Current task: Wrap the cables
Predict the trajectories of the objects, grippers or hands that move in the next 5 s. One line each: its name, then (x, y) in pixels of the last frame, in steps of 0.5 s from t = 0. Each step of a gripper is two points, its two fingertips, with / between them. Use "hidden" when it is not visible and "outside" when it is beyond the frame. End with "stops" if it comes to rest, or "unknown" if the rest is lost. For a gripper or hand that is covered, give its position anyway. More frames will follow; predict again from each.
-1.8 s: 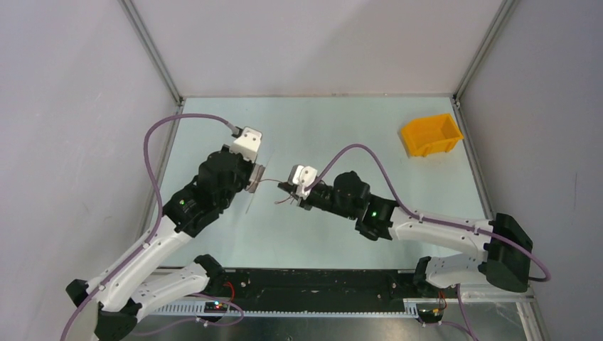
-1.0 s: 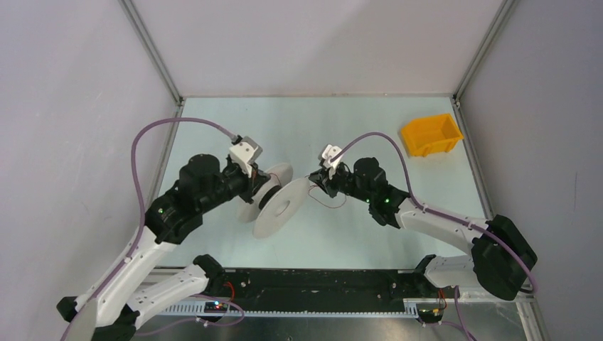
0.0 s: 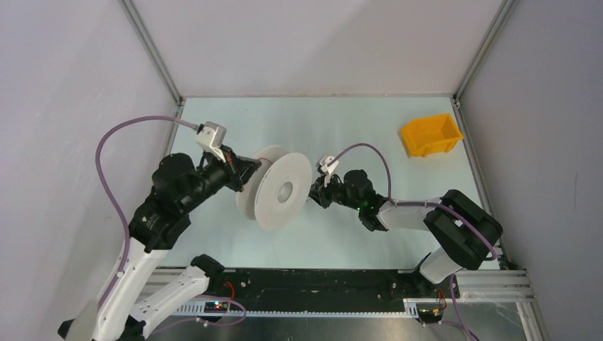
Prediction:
white perforated spool: (274, 187) (263, 175) (264, 173) (266, 169) (264, 158) (246, 152) (240, 162) (242, 179) (246, 188) (255, 190) (264, 188)
thin red cable: (281, 178) (284, 196) (286, 198) (284, 192) (278, 182) (259, 182) (249, 187) (252, 189) (261, 183) (275, 175) (282, 173)
robot's left gripper: (259, 161)/(259, 161) (244, 150)/(244, 150) (243, 149)/(243, 149) (247, 149)/(247, 149) (238, 137)/(238, 137) (218, 129)/(218, 129) (226, 145)/(226, 145) (233, 156)/(233, 156) (240, 165)/(240, 165) (249, 171)/(249, 171) (252, 164)/(252, 164)
robot's right gripper: (305, 190)/(305, 190) (313, 186)/(313, 186) (311, 189)/(317, 182) (288, 195)/(293, 183) (278, 200)/(279, 199) (266, 207)/(266, 207) (263, 208)/(263, 208) (272, 183)/(272, 183) (276, 166)/(276, 166) (295, 158)/(296, 157) (302, 174)/(305, 171)

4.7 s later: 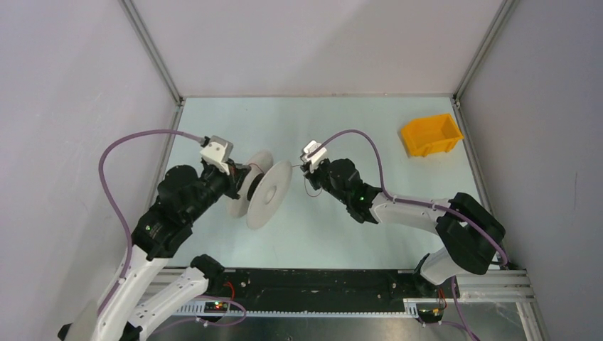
white perforated spool: (260, 189) (264, 185) (257, 177) (252, 174) (252, 175) (256, 177) (257, 177) (251, 162) (239, 151) (242, 156) (247, 149)
thin red cable: (284, 171) (280, 172) (275, 166) (268, 168) (263, 175) (269, 177) (266, 176) (274, 172) (266, 154) (266, 162) (258, 180)
robot's left gripper: (250, 166)/(250, 166) (250, 161)/(250, 161) (240, 153)/(240, 153) (232, 151)/(232, 151) (236, 152)/(236, 152) (240, 154)/(240, 154) (240, 153)/(240, 153) (231, 140)/(231, 140) (215, 129)/(215, 129) (218, 134)/(218, 134) (221, 128)/(221, 128)
robot's right gripper: (301, 167)/(303, 164) (304, 176)/(307, 174) (307, 180)/(309, 177) (315, 181)/(318, 179) (312, 182)/(317, 178) (299, 186)/(306, 177) (290, 197)/(295, 188) (291, 201)/(297, 197) (303, 197)/(309, 195) (309, 195)/(309, 195) (292, 216)/(292, 216)

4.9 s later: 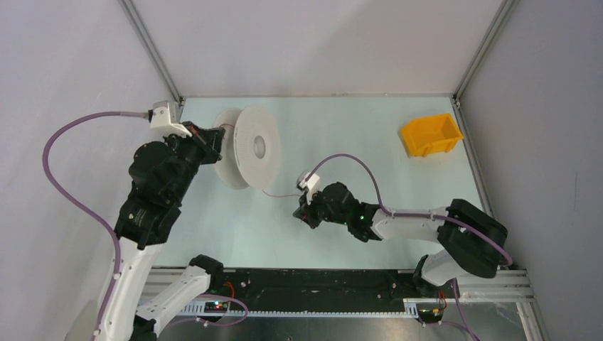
white perforated spool: (248, 148) (240, 162) (249, 179) (260, 187) (273, 187) (285, 177) (286, 176) (286, 176) (283, 169) stops
thin red cable: (258, 179) (254, 186) (263, 180) (274, 175) (286, 172) (295, 177) (295, 178) (295, 180) (291, 174) hidden hidden
robot's left gripper: (221, 128)/(221, 128) (225, 142)/(225, 142) (241, 160)/(241, 160) (254, 169)/(254, 169) (260, 160)/(260, 160) (265, 149)/(265, 149) (266, 148)/(266, 148) (263, 149)/(263, 149) (257, 145)/(257, 145) stops
robot's right gripper: (294, 214)/(294, 214) (276, 210)/(276, 210) (269, 178)/(269, 178) (299, 156)/(299, 156) (313, 177)/(313, 177) (312, 188)/(313, 186) (313, 191)/(314, 188) (315, 191)/(317, 187) (318, 198)/(322, 189) stops

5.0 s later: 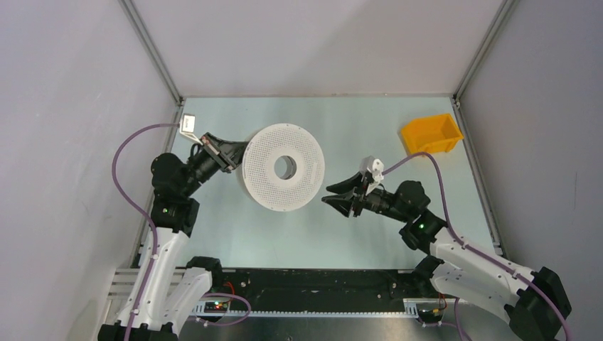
white perforated spool: (283, 167) (288, 176) (288, 180) (288, 180) (288, 178) (288, 173) (287, 166) (285, 154) (281, 142) stops
robot's left gripper: (256, 142)/(256, 142) (271, 143)/(271, 143) (274, 145)/(274, 145) (274, 146)/(274, 146) (274, 145)/(274, 145) (271, 140)/(271, 140) (266, 133)/(266, 133) (257, 127)/(257, 127) (249, 122)/(249, 122) (251, 122)/(251, 122) (254, 125)/(254, 125)
robot's right gripper: (322, 197)/(326, 188) (341, 182)/(347, 173) (336, 194)/(342, 182) (325, 194)/(330, 180) (323, 183)/(323, 183) (319, 191)/(319, 191) (311, 184)/(311, 184) (314, 157)/(314, 157) (306, 152)/(306, 152) (312, 149)/(312, 149) (317, 153)/(317, 152)

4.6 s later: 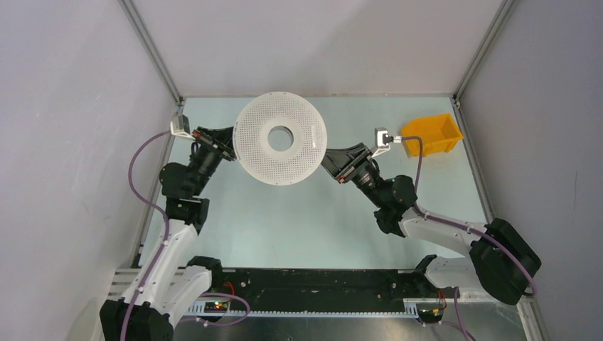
white perforated spool: (280, 138) (283, 142) (287, 145) (288, 150) (289, 152) (291, 149) (296, 147) (305, 143) (320, 144) (330, 152) (335, 158)
robot's left gripper: (252, 123)/(252, 123) (254, 126)/(254, 126) (260, 130)/(260, 130) (264, 133)/(264, 133) (264, 134)/(264, 134) (265, 140)/(265, 139) (264, 146)/(264, 145) (260, 149)/(261, 148) (257, 161)/(264, 156) (250, 172)/(268, 171) (249, 175)/(267, 173)
robot's right gripper: (313, 149)/(314, 149) (322, 153)/(323, 152) (335, 156)/(337, 152) (320, 158)/(321, 157) (318, 154)/(318, 154) (321, 145)/(321, 145) (324, 142)/(324, 142) (333, 137)/(333, 137) (345, 141)/(345, 141) (354, 151)/(354, 151) (358, 150)/(358, 152)

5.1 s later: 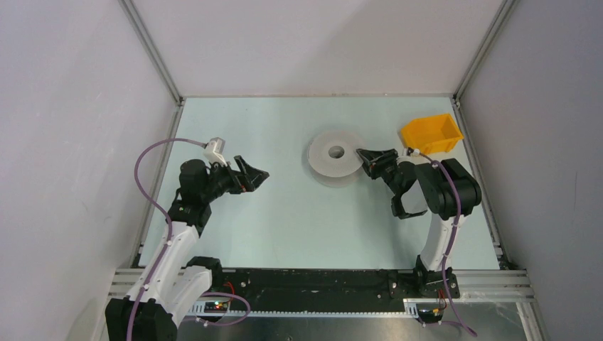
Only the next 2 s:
robot's left gripper: (249, 175)/(267, 173) (248, 175)/(267, 174) (247, 175)/(265, 174) (249, 151)/(269, 158) (245, 152)/(266, 164)
robot's right gripper: (358, 149)/(358, 153) (366, 149)/(366, 161) (378, 145)/(387, 154) (383, 167)/(405, 167) (383, 180)/(405, 178)

